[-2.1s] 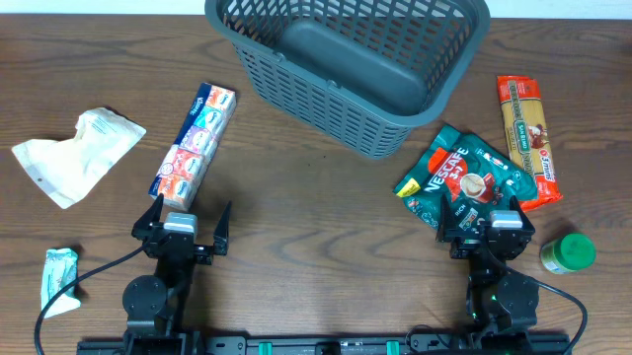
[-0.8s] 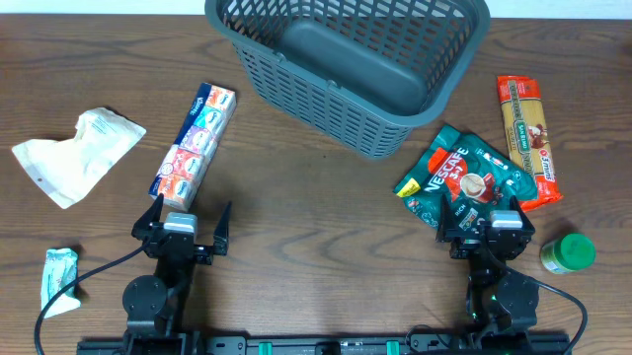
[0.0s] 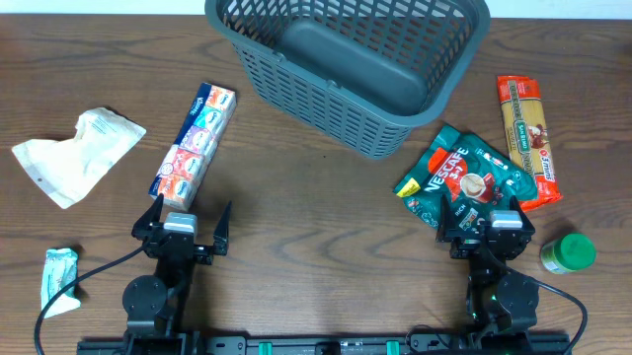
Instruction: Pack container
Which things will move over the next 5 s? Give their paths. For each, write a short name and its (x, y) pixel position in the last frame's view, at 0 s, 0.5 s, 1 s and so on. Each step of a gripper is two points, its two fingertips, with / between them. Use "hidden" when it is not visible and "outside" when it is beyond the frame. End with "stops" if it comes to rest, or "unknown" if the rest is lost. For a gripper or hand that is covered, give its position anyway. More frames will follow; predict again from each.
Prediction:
left gripper: (161, 195)/(230, 201) (161, 195)/(230, 201) (148, 174)/(223, 177) (146, 140)/(218, 136) (194, 100)/(230, 84) (211, 40)/(245, 43) (236, 21)/(260, 16) (255, 37)/(275, 31) (263, 45)/(281, 39) (269, 53)/(283, 48) (277, 64)/(287, 58)
right gripper: (443, 195)/(515, 197) (439, 196)/(509, 196) (434, 185)/(499, 185) (432, 163)/(484, 170) (436, 123)/(463, 158) (447, 106)/(474, 126) (432, 114)/(451, 139) (393, 134)/(412, 160) (377, 132)/(393, 161) (378, 123)/(394, 153) (383, 114)/(399, 144)

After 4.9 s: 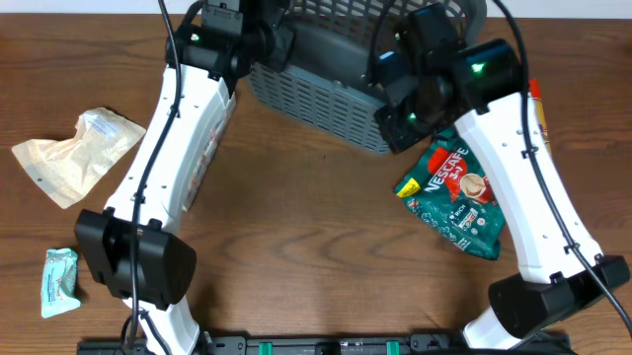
left gripper: (274, 59)/(284, 54) (288, 76)/(296, 68) (297, 86)/(304, 77) (298, 91)/(304, 82) (297, 95)/(302, 86) (297, 95)/(302, 86) (292, 93)/(306, 75) (227, 117)/(234, 75) (169, 125)/(165, 76) (149, 124)/(140, 76) (152, 122)/(143, 74)
right gripper: (379, 116)/(395, 146) (393, 106)/(408, 138) (401, 102)/(416, 135) (411, 98)/(425, 131) (421, 95)/(433, 128) (421, 95)/(433, 128) (409, 103)/(415, 134) (478, 94)/(478, 137) (567, 108)/(565, 139) (584, 112)/(579, 135) (542, 98)/(535, 126)

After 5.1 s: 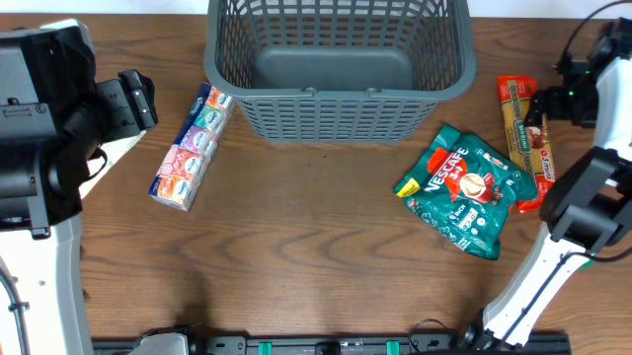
orange spaghetti packet: (528, 142) (528, 142) (528, 142) (524, 141) (569, 82) (498, 46) (433, 24) (390, 53) (346, 83) (338, 89) (338, 89)
green Nescafe bag: (465, 190) (465, 190) (465, 190) (459, 191) (448, 192) stops
left gripper: (152, 122)/(143, 74) (154, 120)/(143, 69) (135, 116)/(118, 66) (137, 113)/(121, 64) (137, 113)/(121, 64) (140, 117)/(124, 68) (142, 120)/(127, 71) (142, 121)/(127, 72) (142, 121)/(128, 73) (157, 127)/(153, 84) (180, 135)/(181, 97)
right gripper: (534, 95)/(526, 124) (511, 106)/(513, 131) (501, 120)/(539, 116) (512, 117)/(533, 114) (563, 67)/(587, 69) (474, 35)/(497, 43) (402, 10)/(424, 21) (399, 9)/(422, 19) (396, 8)/(420, 16) (483, 42)/(509, 29) (562, 81)/(588, 47)

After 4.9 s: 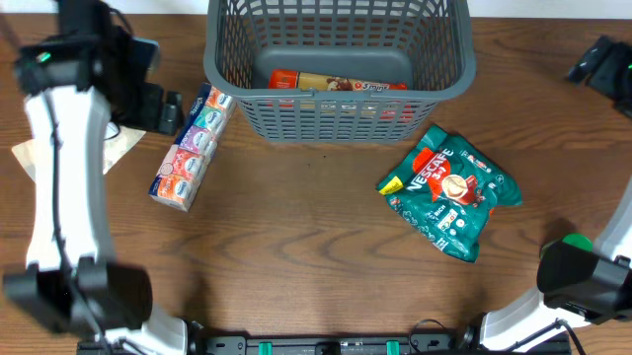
multicolour tissue multipack: (194, 147) (194, 147) (194, 147) (197, 148) (220, 124) (273, 64) (326, 4) (342, 37) (341, 75) (342, 111) (342, 111)
left gripper: (172, 132)/(178, 95) (212, 144)/(194, 108) (221, 156)/(182, 133) (216, 153)/(182, 140) (226, 137)/(204, 123) (259, 101)/(256, 72) (292, 65)/(308, 20) (328, 66)/(341, 21) (333, 79)/(343, 39) (267, 83)/(274, 41) (130, 99)/(120, 51)
right gripper: (571, 77)/(598, 41) (525, 100)/(546, 67) (525, 100)/(546, 67) (525, 100)/(545, 67) stops

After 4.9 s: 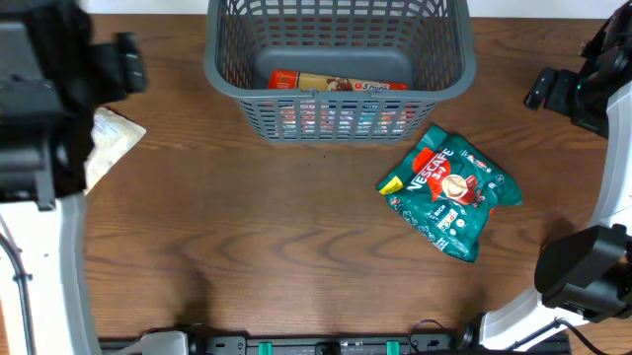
beige pouch: (78, 156) (78, 156) (78, 156) (78, 156) (78, 156) (81, 153) (83, 150) (149, 83) (234, 16) (323, 22) (345, 41)
left gripper: (140, 87)/(130, 35) (89, 148)/(81, 113) (128, 138)/(99, 151) (117, 141)/(89, 161) (118, 160)/(77, 150) (108, 158)/(74, 157) (97, 156)/(72, 164) (146, 94)/(136, 87) (218, 35)/(225, 9) (305, 53)/(324, 18) (328, 69)/(348, 36)

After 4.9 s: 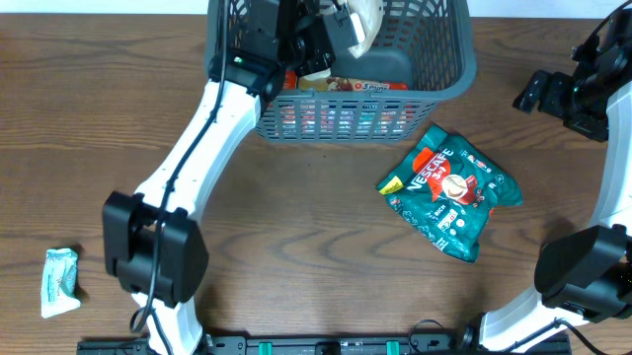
beige pouch: (346, 34) (341, 69) stops
green Nescafe bag: (448, 192) (448, 192) (448, 192) (448, 192) (448, 192) (448, 192) (447, 191) (444, 184) (448, 180) (517, 156) (596, 69)
left gripper: (326, 67)/(348, 34) (336, 79)/(352, 47) (250, 104)/(256, 66) (165, 128)/(160, 85) (155, 138)/(148, 93) (158, 140)/(152, 96) stops
right gripper: (515, 108)/(538, 73) (516, 105)/(539, 70) (531, 119)/(560, 85) (545, 133)/(580, 100) (509, 178)/(540, 154) (480, 198)/(506, 178) (465, 193)/(485, 176) (459, 185)/(471, 177) (467, 185)/(477, 177) (532, 149)/(543, 138) outside

